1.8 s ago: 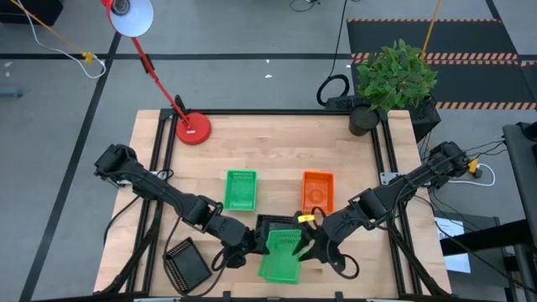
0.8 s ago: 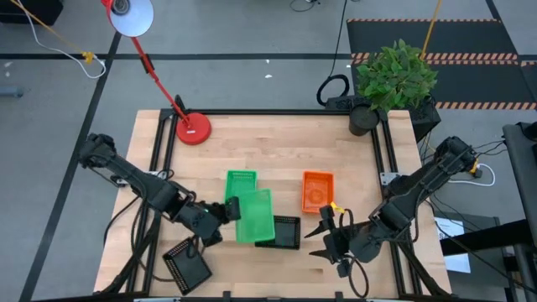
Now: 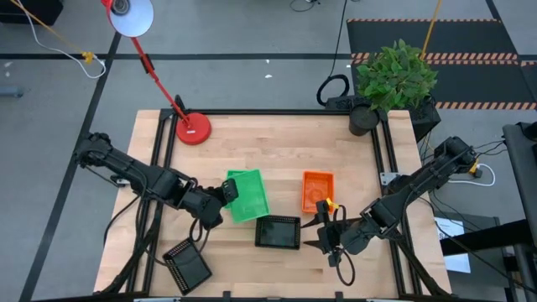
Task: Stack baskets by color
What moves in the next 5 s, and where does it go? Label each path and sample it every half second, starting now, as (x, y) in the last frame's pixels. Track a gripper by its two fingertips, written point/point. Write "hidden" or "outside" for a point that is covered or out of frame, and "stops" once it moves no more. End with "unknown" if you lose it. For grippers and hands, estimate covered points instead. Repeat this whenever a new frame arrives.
green plastic basket: (248, 195) (246, 191) (244, 190) stops
robot's left gripper: (233, 199)/(232, 200) (232, 194)/(231, 194) (227, 191)/(227, 191) (221, 186)/(221, 186) (225, 186)/(225, 186) (225, 187)/(225, 187) (225, 190)/(224, 190) (226, 189)/(226, 189) (227, 186)/(225, 187) (228, 186)/(226, 186) (233, 184)/(225, 187)

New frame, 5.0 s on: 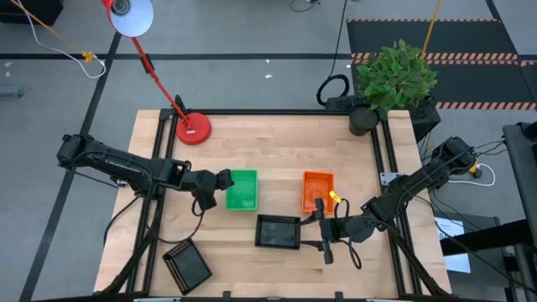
black plastic basket: (187, 266) (187, 266) (187, 266) (187, 266) (187, 266) (186, 266) (200, 256) (223, 239) (244, 220) (252, 202) (257, 208)
robot's left gripper: (233, 184)/(225, 187) (228, 196)/(223, 202) (218, 222)/(216, 226) (201, 262)/(201, 263) (180, 284)/(174, 298) (174, 270)/(170, 277) (178, 268)/(178, 269) (207, 260)/(207, 261) (236, 232)/(236, 232) (245, 214)/(245, 216) (249, 220)/(249, 222)
robot's right gripper: (295, 241)/(293, 226) (296, 240)/(294, 226) (296, 240)/(295, 226) (297, 242)/(295, 228) (297, 242)/(295, 228) (296, 243)/(295, 229) (297, 244)/(295, 230) (298, 241)/(298, 227) (286, 254)/(287, 238) (266, 241)/(269, 226) (264, 224)/(266, 212)

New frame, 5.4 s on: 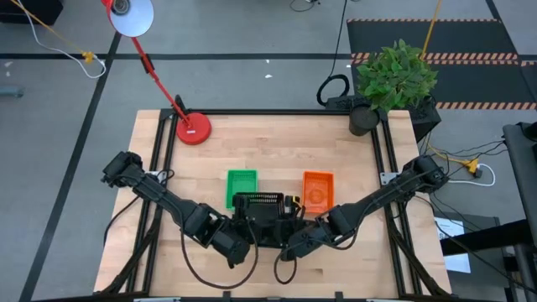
black plastic basket: (260, 211) (267, 222) (274, 233) (277, 238) (276, 234) stops
robot's left gripper: (257, 226)/(257, 226) (259, 234)/(257, 244) (241, 225)/(241, 242) (228, 219)/(231, 234) (223, 227)/(226, 242) (224, 226)/(227, 241) (224, 226)/(227, 241) (224, 226)/(227, 241) (225, 223)/(228, 238) (232, 209)/(236, 222) (229, 204)/(229, 205)
robot's right gripper: (267, 223)/(267, 220) (272, 233)/(272, 233) (284, 253)/(284, 253) (283, 251)/(283, 250) (282, 248)/(282, 248) (281, 246)/(281, 245) (283, 245)/(283, 245) (284, 246)/(284, 243) (288, 253)/(289, 244) (307, 247)/(307, 242) (326, 227)/(326, 227)

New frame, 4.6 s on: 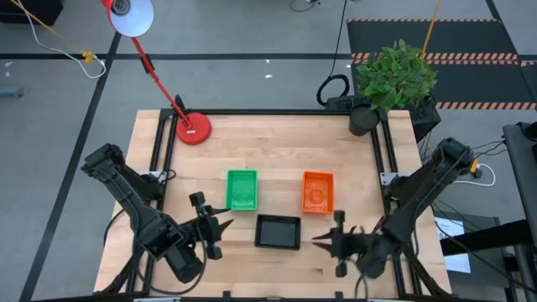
robot's left gripper: (231, 209)/(234, 220) (228, 200)/(228, 201) (241, 207)/(241, 207) (235, 183)/(235, 183) (233, 182)/(233, 182) (219, 182)/(219, 182) (215, 182)/(215, 183) (215, 182)/(215, 182) (214, 181)/(214, 181) (213, 185)/(213, 186) (213, 185)/(213, 186)
robot's right gripper: (311, 243)/(311, 240) (329, 223)/(329, 223) (334, 207)/(334, 207) (332, 197)/(332, 197) (330, 195)/(330, 195) (332, 194)/(332, 194) (336, 192)/(336, 192) (338, 192)/(338, 192) (337, 185)/(337, 185) stops

